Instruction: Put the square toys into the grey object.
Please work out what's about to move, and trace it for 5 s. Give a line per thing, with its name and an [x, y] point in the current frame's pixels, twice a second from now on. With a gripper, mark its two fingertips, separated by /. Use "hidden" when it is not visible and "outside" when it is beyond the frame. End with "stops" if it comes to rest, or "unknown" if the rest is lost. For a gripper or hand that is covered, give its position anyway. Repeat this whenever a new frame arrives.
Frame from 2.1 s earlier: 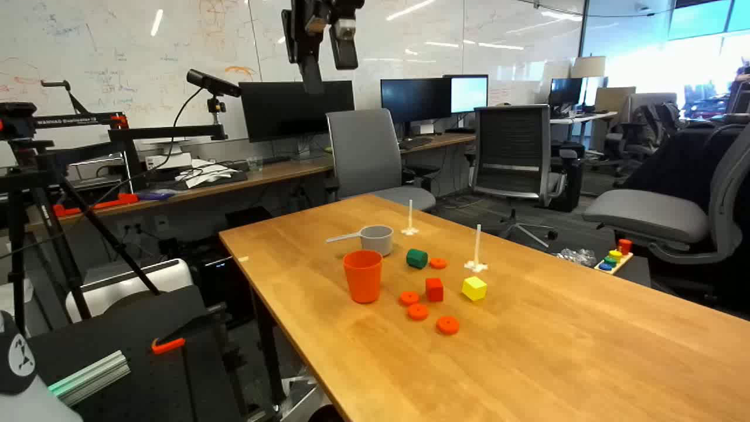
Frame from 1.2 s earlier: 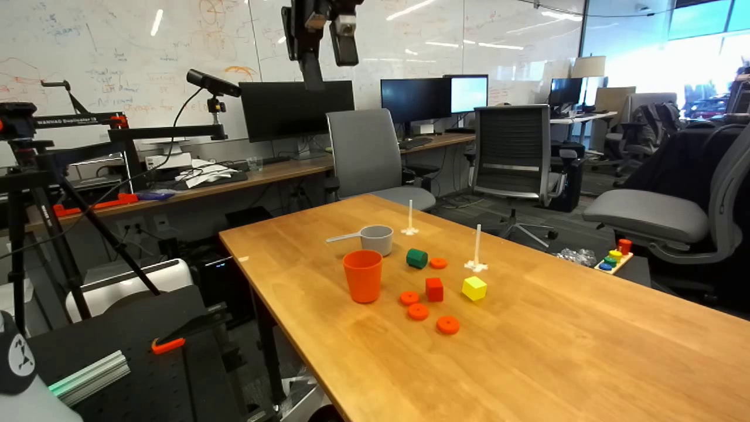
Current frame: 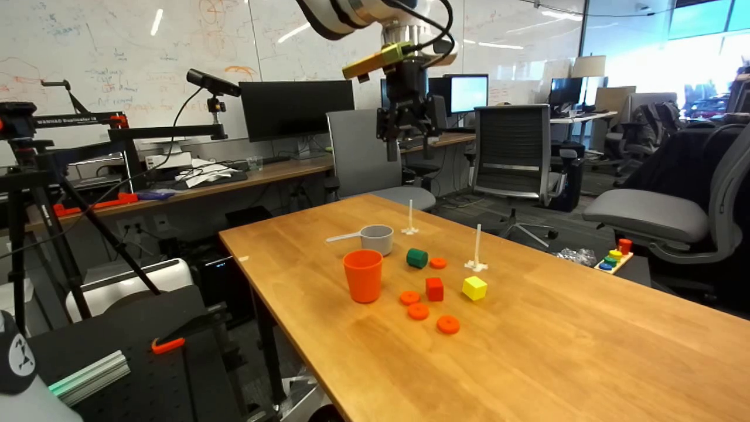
green block: [417, 258] [417, 258] [417, 258] [417, 258] [417, 258] [417, 258] [409, 216] [400, 172] [383, 182] [373, 211] [374, 238]
gripper: [427, 160]/[393, 161] [432, 168]/[399, 168] [430, 217]/[399, 210] [427, 238]/[397, 230] [424, 259]/[395, 249] [424, 267]/[404, 260] [426, 250]/[413, 245] [409, 181]/[396, 177] [385, 194]/[374, 188] [374, 213]/[363, 206] [384, 216]/[364, 203]

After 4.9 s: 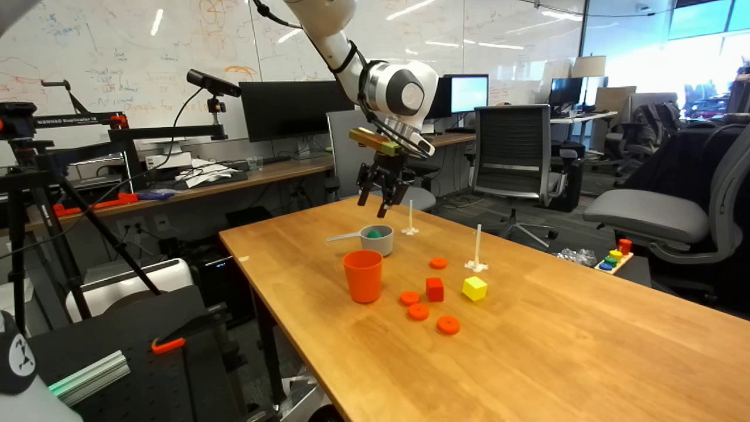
yellow cube: [475, 288] [475, 288] [475, 288] [475, 288] [475, 288] [475, 288] [475, 288] [473, 286] [471, 284] [463, 256] [429, 220]
gripper: [378, 217]/[361, 206] [414, 204]/[389, 190] [458, 206]/[425, 195] [474, 215]/[438, 205] [479, 226]/[443, 214] [494, 264]/[456, 246] [492, 287]/[455, 267] [490, 304]/[458, 283] [481, 290]/[466, 280] [481, 271]/[467, 261] [439, 219]/[427, 211]

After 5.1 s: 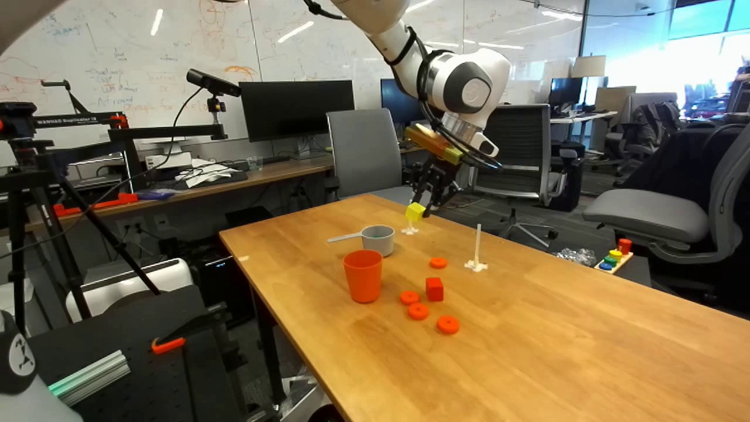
yellow cube: [415, 212] [383, 225] [379, 234] [385, 239] stops
gripper: [425, 217]/[413, 209] [391, 229]/[381, 220] [391, 234]/[371, 218] [438, 220]/[410, 201] [455, 230]/[433, 204] [448, 252]/[433, 221] [442, 256]/[432, 227] [450, 252]/[448, 224] [429, 293]/[434, 264] [422, 306]/[423, 276] [433, 301]/[427, 273]

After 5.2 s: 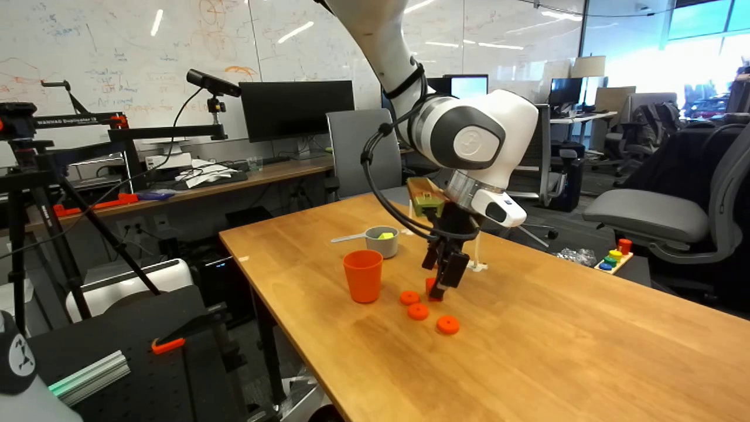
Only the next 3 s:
red cube: [435, 290] [435, 290] [436, 284] [437, 275] [425, 260] [406, 242] [388, 224]
gripper: [434, 297]/[426, 270] [435, 300]/[425, 273] [435, 311]/[427, 292] [438, 300]/[432, 288] [424, 241]/[419, 231] [388, 212]/[384, 201] [381, 215]/[378, 203]

